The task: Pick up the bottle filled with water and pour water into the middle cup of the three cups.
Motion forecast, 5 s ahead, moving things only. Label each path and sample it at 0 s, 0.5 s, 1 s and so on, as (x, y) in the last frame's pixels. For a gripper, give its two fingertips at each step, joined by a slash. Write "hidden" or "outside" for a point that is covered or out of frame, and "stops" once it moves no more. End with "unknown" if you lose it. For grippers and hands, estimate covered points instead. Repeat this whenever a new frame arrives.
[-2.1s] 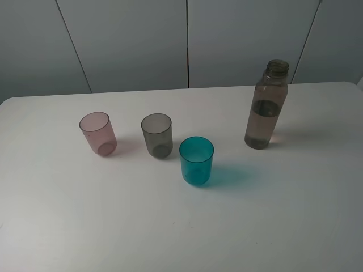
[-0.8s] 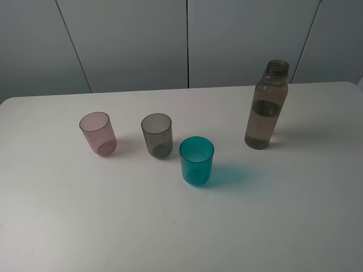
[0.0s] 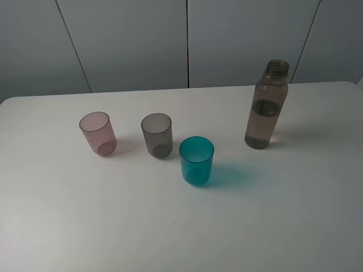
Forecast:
black robot gripper: outside outside (265, 125)/(271, 122) (249, 128)/(262, 126) (246, 122)/(272, 121) (244, 113)/(275, 112) (240, 115)/(276, 114) (239, 115)/(275, 115) (239, 113)/(274, 114) stops

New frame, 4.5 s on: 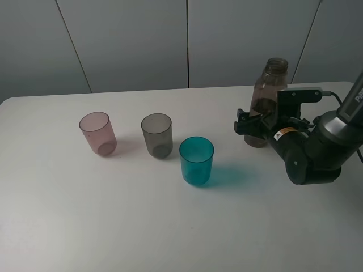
smoky brown translucent bottle: (265, 104) (264, 102) (263, 101) (259, 80) (241, 54) (225, 33) (214, 29) (201, 43) (196, 56) (190, 65) (184, 74)
black robot gripper: (239, 111)/(273, 113) (241, 111)/(272, 113) (242, 110)/(271, 112) (238, 92)/(267, 93) (221, 69)/(249, 67) (205, 51)/(232, 45) (194, 48)/(220, 40) (184, 62)/(209, 50) (183, 74)/(204, 58) (183, 81)/(199, 60) (181, 88)/(188, 61)

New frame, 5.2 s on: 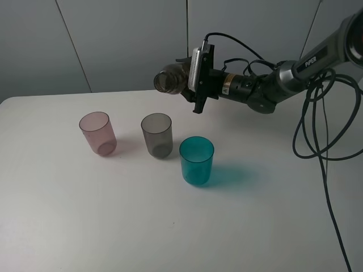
smoky brown translucent bottle: (180, 76) (177, 82) (176, 84) (176, 86) (175, 86) (175, 84) stops
black robot gripper: (180, 90)/(178, 60) (180, 95)/(174, 65) (182, 95)/(173, 66) (184, 92)/(171, 65) (185, 91)/(171, 65) (185, 88)/(170, 63) (185, 86)/(170, 61) (185, 85)/(169, 61) (185, 84)/(168, 61) stops

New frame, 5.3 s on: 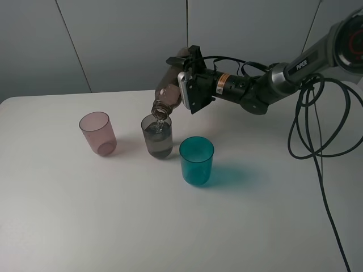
smoky brown translucent bottle: (173, 83) (173, 82) (173, 81) (174, 79) (177, 70) (192, 45) (231, 55) (270, 74) (286, 75) (280, 80) (275, 88)
black robot gripper: (187, 82)/(167, 61) (187, 81)/(166, 60) (185, 82)/(166, 59) (182, 85)/(168, 59) (176, 87)/(176, 57) (180, 66)/(203, 53) (213, 72)/(240, 67) (248, 88)/(278, 88) (263, 88)/(294, 91) (259, 91)/(287, 93) (255, 97)/(282, 99)

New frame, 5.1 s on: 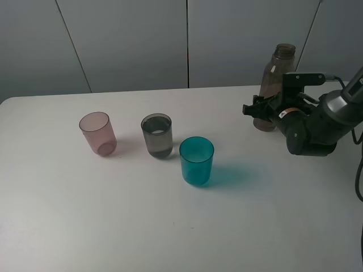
black robot gripper: (255, 98)/(281, 101) (254, 98)/(283, 101) (253, 96)/(286, 99) (252, 96)/(285, 98) (257, 100)/(288, 98) (265, 102)/(295, 95) (265, 99)/(285, 93) (275, 97)/(286, 91) (299, 96)/(306, 90) outside outside

